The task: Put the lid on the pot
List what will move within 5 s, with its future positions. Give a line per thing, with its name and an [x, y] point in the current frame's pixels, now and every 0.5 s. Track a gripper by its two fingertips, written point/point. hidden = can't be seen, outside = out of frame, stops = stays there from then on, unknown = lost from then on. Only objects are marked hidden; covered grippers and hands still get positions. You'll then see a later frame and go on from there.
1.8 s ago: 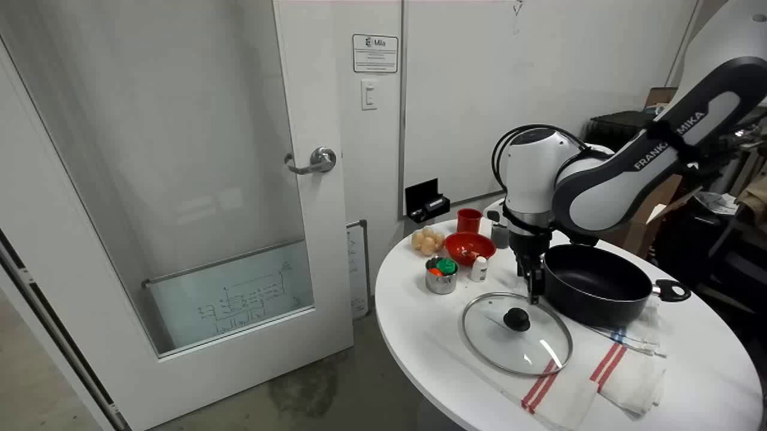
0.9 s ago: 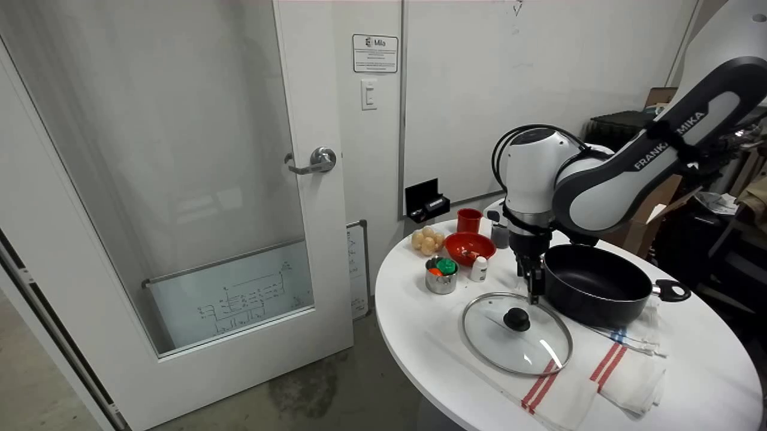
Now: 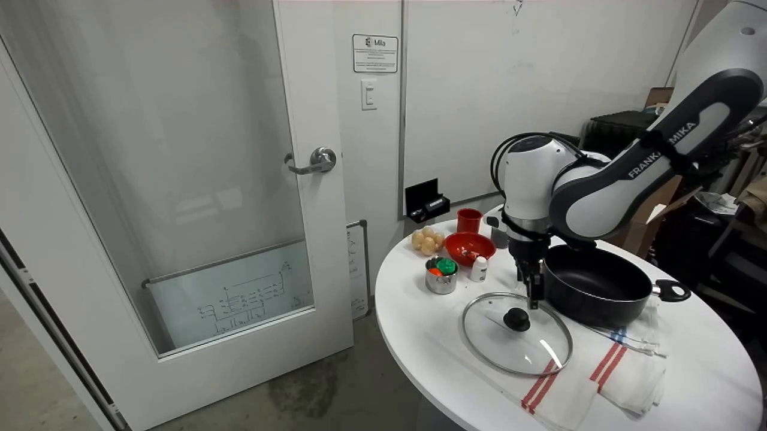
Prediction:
glass lid with black knob: [516, 333] [516, 333] [516, 333] [516, 333] [516, 333] [515, 332] [509, 328] [511, 315] [532, 291] [561, 277] [583, 267]
gripper: [521, 281]/[532, 307] [517, 289]/[526, 316] [515, 298]/[524, 324] [510, 302]/[519, 328] [511, 305]/[518, 328] [510, 311]/[514, 325] [503, 310]/[508, 325] [501, 297]/[507, 312] [525, 268]/[530, 282] [560, 254]/[562, 266] [582, 249]/[581, 259]

